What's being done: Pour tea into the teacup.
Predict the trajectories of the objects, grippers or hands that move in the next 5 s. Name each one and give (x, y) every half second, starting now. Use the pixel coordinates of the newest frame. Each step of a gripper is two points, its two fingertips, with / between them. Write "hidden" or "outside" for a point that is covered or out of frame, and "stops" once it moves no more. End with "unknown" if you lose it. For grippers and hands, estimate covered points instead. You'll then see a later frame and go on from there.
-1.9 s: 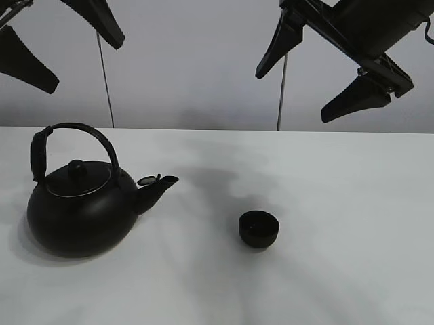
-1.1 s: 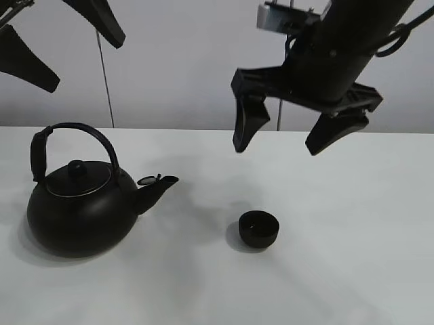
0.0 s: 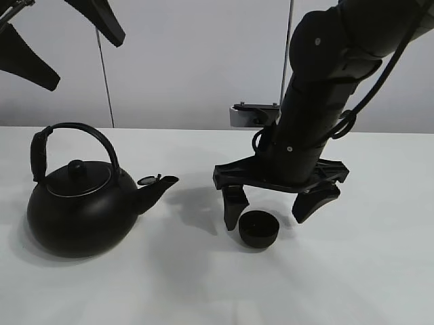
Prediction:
small black teacup: (258, 229) (258, 229) (257, 227) (252, 218) (241, 215) (216, 228) (212, 232) stops
right gripper: (230, 229)/(298, 221) (228, 233)/(290, 224) (227, 234)/(282, 224) (228, 223)/(274, 216) (223, 219)/(262, 214) (197, 234)/(237, 226) (194, 239)/(234, 230) (175, 207)/(242, 195) (287, 145)/(354, 135) (399, 62)/(421, 53) outside

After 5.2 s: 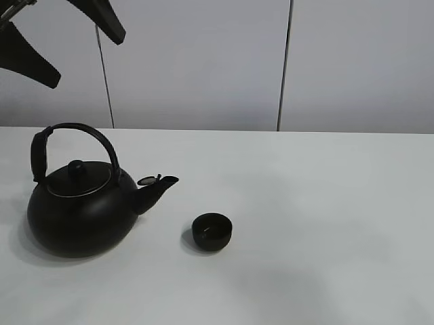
left gripper: (121, 42)/(56, 85) (121, 42)/(56, 85) (121, 42)/(57, 84) (121, 41)/(57, 84) (120, 33)/(61, 72) (82, 8)/(81, 21) (23, 56)/(49, 51) (15, 142)/(45, 145) (22, 183)/(56, 186) (23, 163)/(51, 169) (54, 165)/(65, 173)

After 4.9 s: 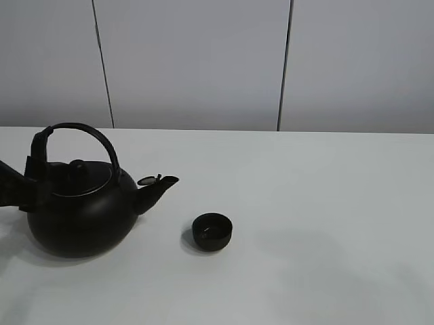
black teapot with arched handle: (88, 199) (88, 199) (88, 199) (88, 199) (79, 197) (83, 201) (83, 201) (83, 203) (86, 202) (93, 192) (101, 182)
left gripper: (52, 169)/(69, 174) (64, 156)/(50, 171) (68, 157)/(61, 172) (61, 152)/(56, 168) (50, 151)/(61, 174) (56, 153)/(64, 182) (56, 153)/(64, 182) (57, 153)/(64, 184) (64, 149)/(67, 183) (74, 138)/(75, 173) (84, 128)/(83, 162)

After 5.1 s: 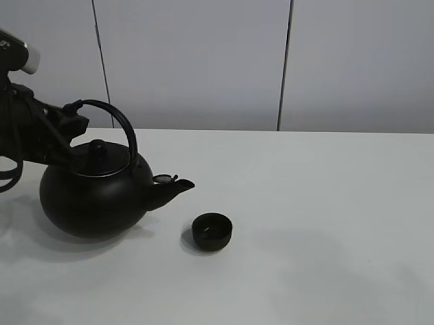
black teapot with arched handle: (102, 181) (113, 178) (112, 185) (113, 185) (117, 178) (121, 173) (104, 161) (94, 184) (92, 192) (88, 193) (85, 194)
left gripper: (86, 126)/(84, 160) (100, 123)/(98, 159) (104, 127)/(98, 167) (105, 128)/(99, 169) (109, 121)/(102, 161) (100, 122)/(102, 148) (72, 115)/(79, 131) (61, 140)/(71, 156) (60, 147)/(71, 165) (62, 142)/(71, 161) (49, 142)/(75, 157)

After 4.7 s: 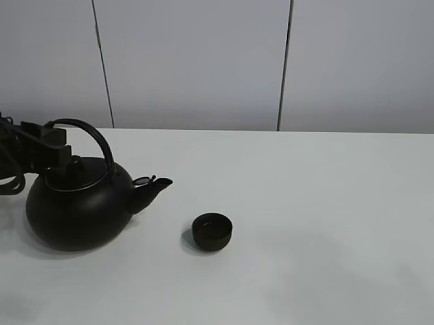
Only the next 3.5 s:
left gripper: (66, 137)/(71, 156) (36, 146)/(78, 158) (20, 144)/(66, 150) (8, 114)/(44, 115) outside outside outside outside

